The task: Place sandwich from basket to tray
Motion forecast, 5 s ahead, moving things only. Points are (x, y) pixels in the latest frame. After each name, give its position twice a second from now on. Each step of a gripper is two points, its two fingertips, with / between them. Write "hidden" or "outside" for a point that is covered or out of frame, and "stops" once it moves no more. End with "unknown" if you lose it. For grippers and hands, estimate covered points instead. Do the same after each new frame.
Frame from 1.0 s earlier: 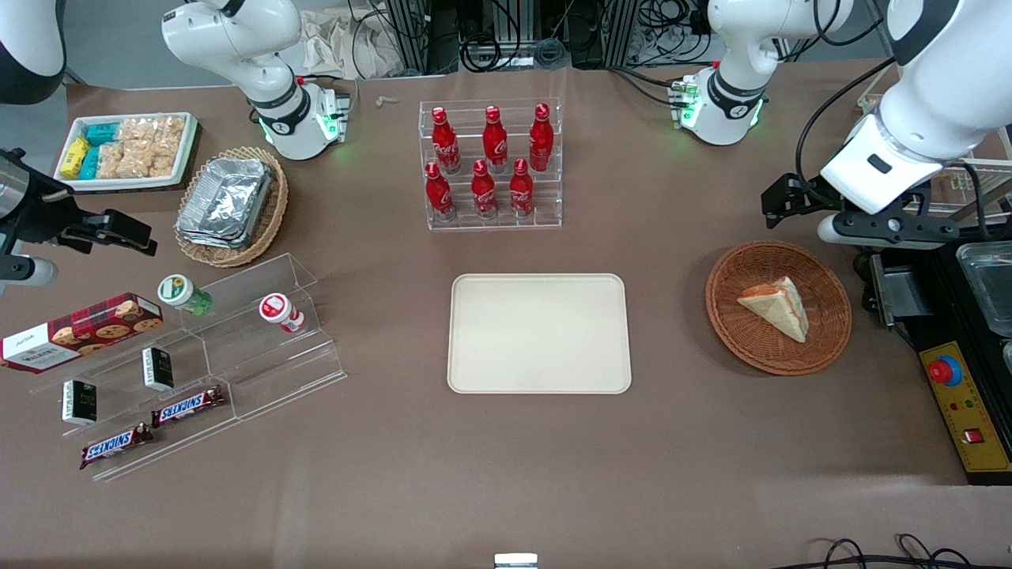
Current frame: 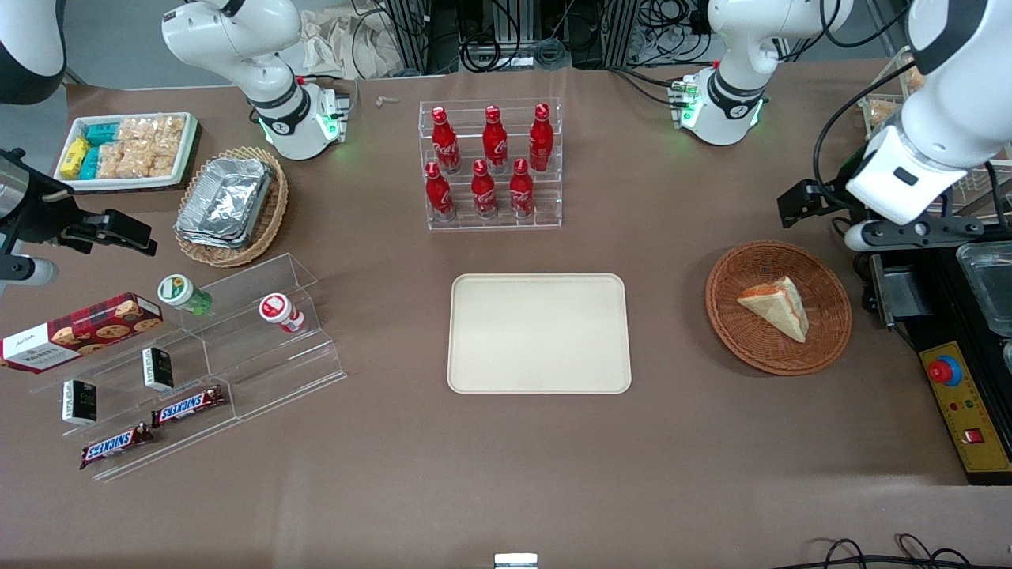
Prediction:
triangular sandwich: (778, 307) (778, 307) (778, 307) (778, 307) (778, 307) (778, 307) (778, 307) (778, 307) (783, 301) (791, 291) (780, 286)
gripper: (784, 223)/(846, 219) (818, 236)/(871, 214) (814, 262)/(852, 231) (811, 280)/(842, 247) (797, 296)/(825, 263) (782, 308)/(808, 276) (773, 307)/(799, 276) (766, 310)/(790, 280) (771, 305)/(778, 295) (791, 284)/(798, 276) (774, 276)/(783, 271)

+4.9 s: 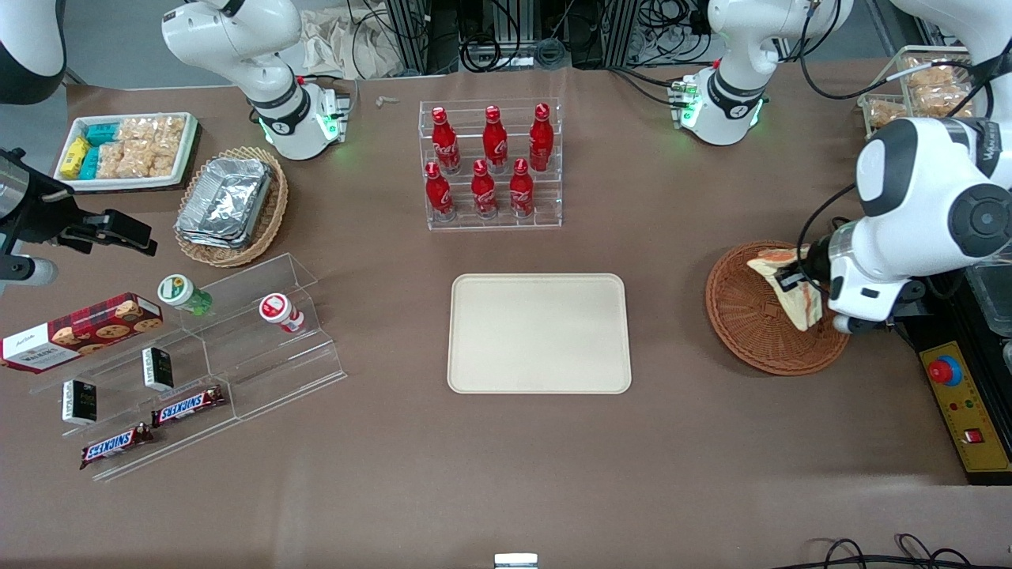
triangular sandwich: (787, 286) (738, 288) (687, 295) (636, 305) (610, 322) (601, 333) stops
gripper: (780, 276)/(789, 271) (730, 272)/(741, 269) (678, 266)/(689, 265) (628, 279)/(639, 278) (601, 302)/(611, 302) (598, 314)/(607, 314) (586, 323)/(620, 322) (588, 316)/(635, 315) (614, 295)/(668, 292) (691, 265)/(749, 266) (788, 241)/(851, 244)

